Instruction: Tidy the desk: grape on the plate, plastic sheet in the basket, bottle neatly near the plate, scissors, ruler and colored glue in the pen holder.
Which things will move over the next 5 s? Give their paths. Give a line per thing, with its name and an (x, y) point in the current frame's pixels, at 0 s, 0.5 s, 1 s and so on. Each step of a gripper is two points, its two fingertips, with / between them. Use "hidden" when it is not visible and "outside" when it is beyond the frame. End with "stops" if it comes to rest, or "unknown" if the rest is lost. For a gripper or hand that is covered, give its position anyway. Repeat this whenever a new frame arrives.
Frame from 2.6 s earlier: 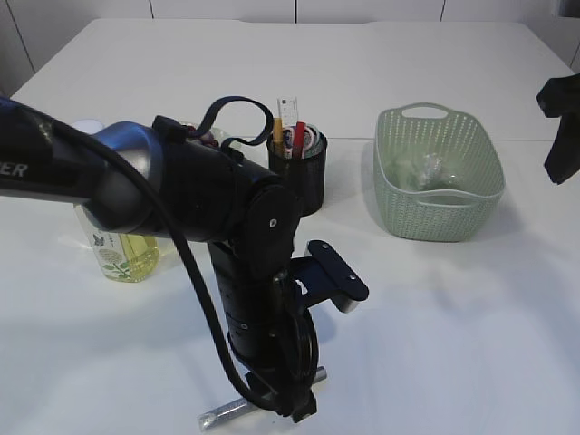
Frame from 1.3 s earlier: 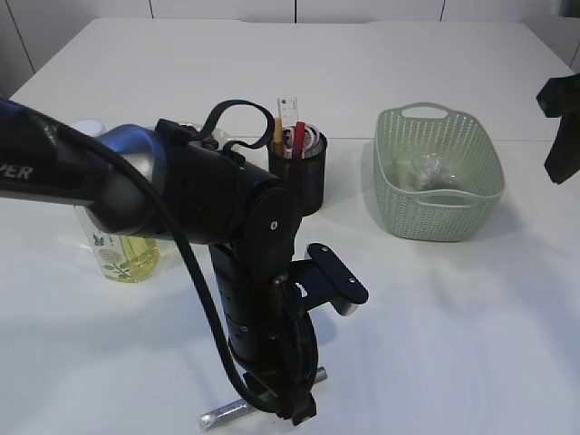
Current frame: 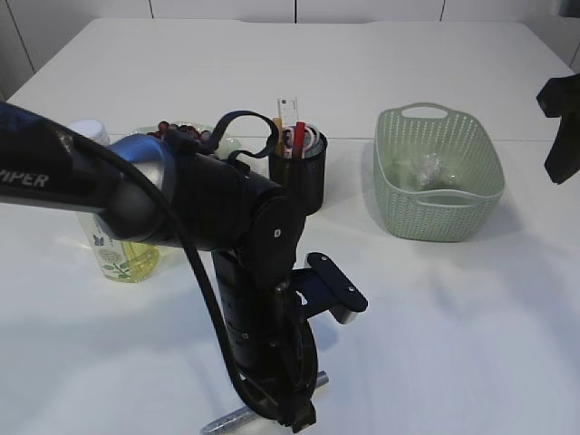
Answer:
silver glitter glue pen: (265, 404) (274, 383) (283, 362) (295, 284) (302, 184) (302, 81) (298, 89) (294, 97) hidden hidden hidden
robot's left gripper: (274, 398)/(280, 411) (275, 401)/(277, 406) (292, 362)/(295, 366) (313, 264)/(316, 267) (313, 191)/(317, 193) (305, 77)/(309, 78) (300, 59)/(304, 59) (301, 93)/(304, 94) (300, 98)/(304, 99) (291, 98)/(313, 101) (293, 93)/(317, 97)

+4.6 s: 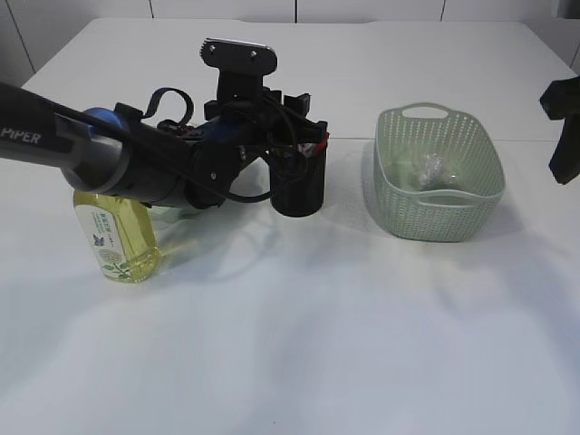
robot's left gripper: (290, 97)/(314, 101) (293, 91)/(318, 95) (260, 65)/(287, 73) (103, 92)/(138, 104) outside/(20, 35) outside stops
robot's right gripper: (559, 172)/outside (559, 172)/outside (559, 172)/outside (572, 153)/outside outside outside outside stops

